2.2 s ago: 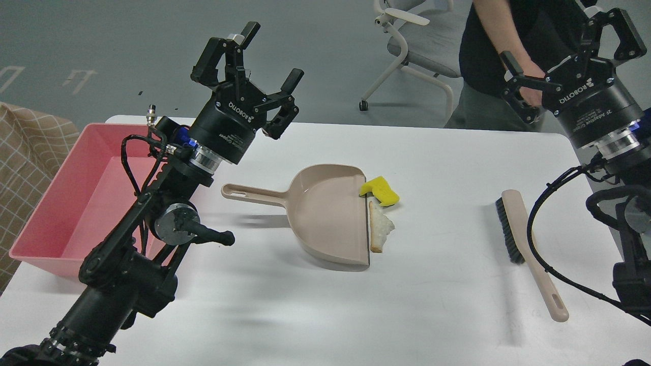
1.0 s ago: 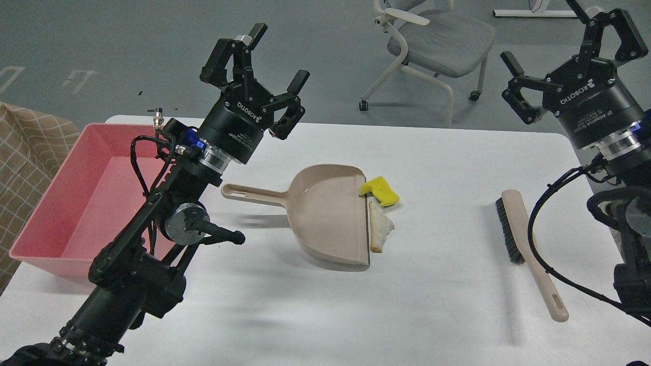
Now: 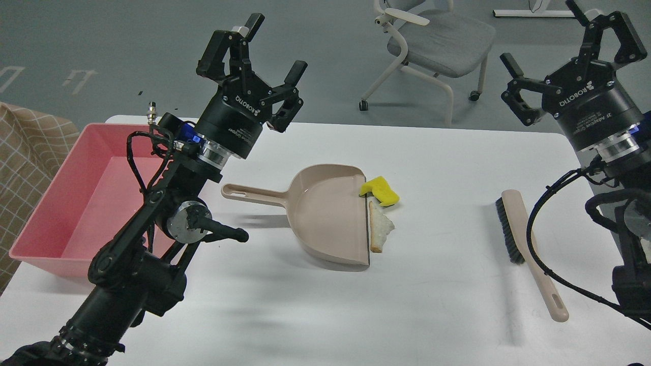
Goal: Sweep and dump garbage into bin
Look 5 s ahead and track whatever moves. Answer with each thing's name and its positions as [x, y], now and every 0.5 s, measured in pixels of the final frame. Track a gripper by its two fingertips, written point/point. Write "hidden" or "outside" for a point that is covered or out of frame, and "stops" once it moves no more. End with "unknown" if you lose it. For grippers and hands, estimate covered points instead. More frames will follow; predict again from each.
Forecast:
robot's left gripper: [262, 13]/[302, 57] [290, 66]/[308, 103] [270, 120]/[282, 151] [263, 140]/[274, 170] [258, 165]/[261, 192] [257, 180]/[260, 207] [262, 190]/[262, 216] [272, 177]/[269, 203] stops
robot's right gripper: [572, 0]/[509, 51] [572, 5]/[509, 54] [571, 14]/[510, 62] [574, 18]/[513, 65] [575, 17]/[514, 64] [578, 11]/[517, 58] [578, 11]/[517, 58] [578, 12]/[517, 59] [579, 12]/[517, 59] [582, 14]/[520, 61] [587, 16]/[525, 62]

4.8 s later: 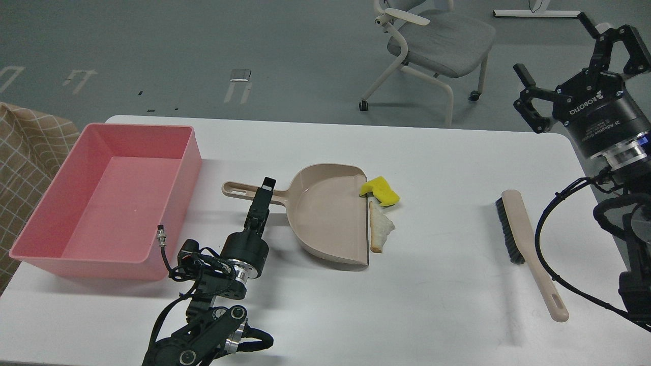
robot's left gripper: [273, 178]/[266, 203] [273, 171]/[266, 192] [266, 175]/[261, 190] [264, 179]/[260, 191] [263, 180]/[259, 190] [263, 183]/[260, 190] [264, 177]/[261, 184] [259, 168]/[256, 175] [268, 174]/[264, 180] [268, 176]/[264, 182] [273, 173]/[269, 179]
robot's right gripper: [584, 15]/[522, 61] [588, 17]/[526, 63] [588, 21]/[526, 66] [591, 22]/[528, 67] [591, 24]/[529, 69] [590, 27]/[529, 71] [603, 15]/[539, 62] [630, 17]/[588, 69] outside outside outside

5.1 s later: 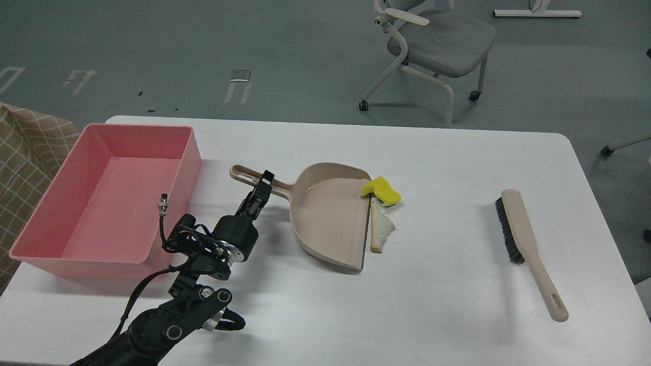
robot's right gripper: outside outside [625, 134]/[633, 167] [573, 217]/[601, 238] [552, 223]/[583, 239] [537, 240]/[571, 250] [532, 254]/[567, 261] [524, 263]/[559, 268] [523, 270]/[557, 273] [508, 266]/[540, 265] [515, 273]/[546, 270]

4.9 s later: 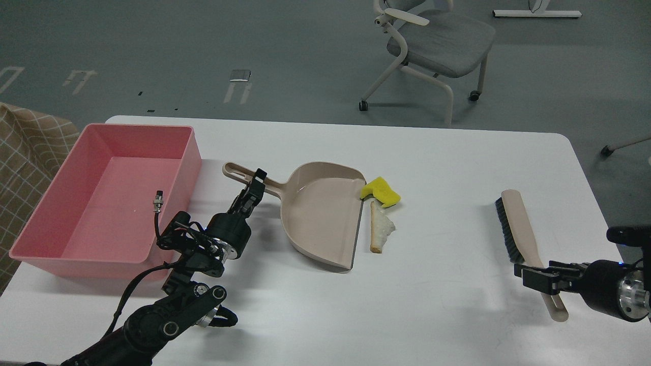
beige hand brush: [527, 248] [527, 248] [527, 248] [526, 249] [523, 248] [508, 248] [500, 247] [489, 243] [477, 239] [468, 229] [451, 228]
robot's right gripper: [515, 271]/[546, 268] [517, 277]/[547, 273] [518, 279]/[543, 275] [517, 285]/[538, 282] [519, 281]/[533, 279] [516, 279]/[527, 277] [510, 278]/[515, 277] [499, 270]/[505, 270] [484, 269]/[489, 269] [474, 258]/[479, 259] [456, 256]/[461, 257]

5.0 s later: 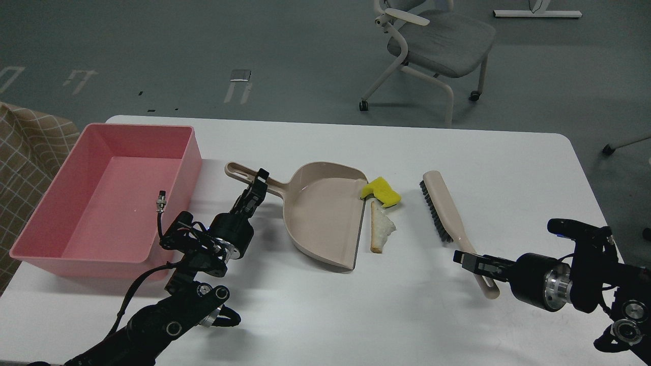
beige dustpan: [315, 209] [315, 209] [315, 210] [315, 210] [315, 210] [315, 209] [316, 209] [321, 209] [317, 205] [310, 196] [312, 180]
beige hand brush: [452, 228] [447, 228] [431, 229] [404, 229] [378, 212] [362, 197] [418, 153] [428, 158] [434, 167] [436, 176] [438, 181]
yellow sponge piece: [381, 191] [381, 191] [377, 192] [362, 194] [325, 181] [325, 186] [327, 186] [331, 186] [328, 182] [321, 174] [322, 160]
bread slice: [380, 226] [380, 226] [379, 226] [373, 228] [345, 219] [340, 218] [341, 218] [345, 218] [342, 214] [336, 203] [338, 187]
robot's left gripper: [268, 172]/[263, 177] [269, 173]/[264, 178] [268, 174]/[263, 179] [268, 175]/[263, 180] [268, 175]/[263, 180] [268, 173]/[263, 178] [268, 173]/[265, 176] [272, 172]/[270, 175] [266, 167]/[265, 168] [258, 160]/[258, 162] [262, 155]/[262, 157]
robot's right gripper: [456, 257]/[461, 258] [452, 256]/[456, 258] [433, 258]/[437, 259] [407, 257]/[412, 258] [380, 243]/[384, 245] [365, 228]/[369, 229] [415, 183]/[419, 186] [427, 188]/[431, 191] [433, 196]/[436, 199] [436, 204]/[439, 207] [437, 210]/[440, 213]

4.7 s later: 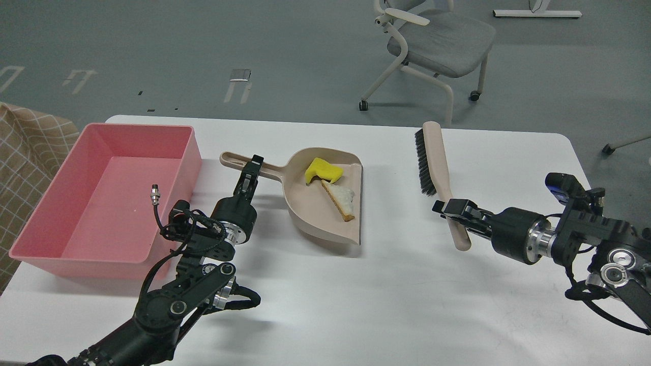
beige dustpan: [313, 191] [311, 173] [307, 155] [294, 131] [264, 111] [226, 110] [187, 113] [139, 122] [104, 137] [69, 152] [57, 156]
yellow sponge piece: [323, 171] [321, 153] [318, 135] [305, 112] [277, 91] [241, 89] [204, 93] [159, 100] [125, 115] [91, 130] [85, 136]
bread slice: [340, 198] [338, 180] [335, 162] [324, 137] [296, 118] [259, 118] [222, 124] [176, 133] [141, 149] [107, 164] [92, 170]
robot's left gripper: [261, 158]/[261, 160] [261, 150]/[261, 152] [250, 125]/[250, 127] [228, 104]/[228, 107] [198, 88]/[198, 91] [156, 79]/[157, 83] [114, 86]/[116, 89] [50, 90]/[53, 94] outside outside outside

